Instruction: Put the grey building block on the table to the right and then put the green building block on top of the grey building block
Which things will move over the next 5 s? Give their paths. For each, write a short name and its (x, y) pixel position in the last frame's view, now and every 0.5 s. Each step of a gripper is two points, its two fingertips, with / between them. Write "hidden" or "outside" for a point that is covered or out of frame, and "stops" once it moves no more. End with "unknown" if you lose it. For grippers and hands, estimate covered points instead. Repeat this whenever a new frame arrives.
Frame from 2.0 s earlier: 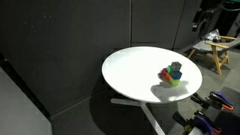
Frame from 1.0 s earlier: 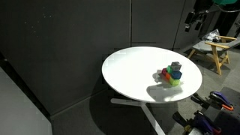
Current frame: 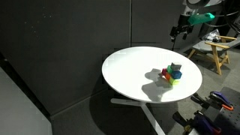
grey building block: (176, 66) (176, 66) (176, 66) (176, 66) (176, 66) (176, 66) (176, 66) (176, 66) (175, 66) (175, 64) (177, 61)
gripper: (184, 40)/(173, 43) (180, 45)/(170, 48) (181, 52)/(171, 55) (184, 57)/(173, 58) (184, 59)/(173, 61) (183, 61)/(173, 63) (182, 62)/(172, 64) (180, 62)/(171, 65) (178, 64)/(172, 66) (177, 62)/(171, 64) (179, 58)/(173, 60)

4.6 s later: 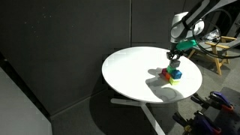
grey building block: (175, 63) (178, 60) (181, 58) (186, 59) (190, 62) (191, 66) (189, 67) (188, 69) (187, 70) stops
gripper: (177, 61)/(171, 63) (180, 57)/(174, 59) (183, 56)/(178, 57) (188, 57)/(182, 59) (191, 60)/(187, 62) (192, 65)/(188, 67) (191, 66)/(187, 69) (189, 67)/(185, 69) (188, 67)/(184, 70) stops

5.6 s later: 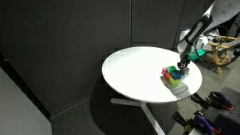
gripper: (186, 69)/(181, 71) (185, 71)/(181, 73) (186, 70)/(180, 73) (186, 66)/(180, 70) (187, 63)/(180, 67) (185, 62)/(177, 65) (184, 62)/(174, 65) (183, 62)/(173, 64) (181, 62)/(171, 63) (179, 62)/(169, 64) (178, 64)/(168, 65)

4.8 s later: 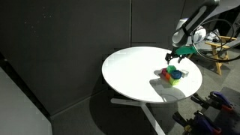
gripper: (178, 63)/(168, 64) (179, 65)/(169, 66) (179, 65)/(169, 66) (178, 65)/(168, 66) (178, 65)/(168, 66) (178, 66)/(168, 68) (177, 67)/(167, 68) (176, 69)/(168, 69) (174, 69)/(169, 70) (175, 68)/(170, 69) (176, 64)/(170, 65)

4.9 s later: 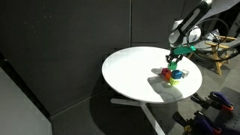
green building block: (172, 66) (175, 61) (181, 60) (186, 59) (186, 62) (187, 64) (188, 66) (188, 67) stops
gripper: (176, 65)/(170, 66) (179, 60)/(173, 61) (185, 59)/(179, 60) (189, 58)/(184, 60) (190, 60)/(186, 62) (190, 63)/(186, 65) (191, 64)/(187, 67) (191, 65)/(187, 68) stops

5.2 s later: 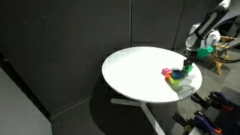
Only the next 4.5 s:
gripper: (190, 67)/(186, 69) (191, 65)/(186, 69) (191, 65)/(185, 69) (190, 63)/(184, 67) (191, 62)/(186, 66) (190, 62)/(186, 67) (189, 61)/(183, 66) (192, 58)/(184, 62) (198, 49)/(189, 53) (208, 41)/(199, 44)

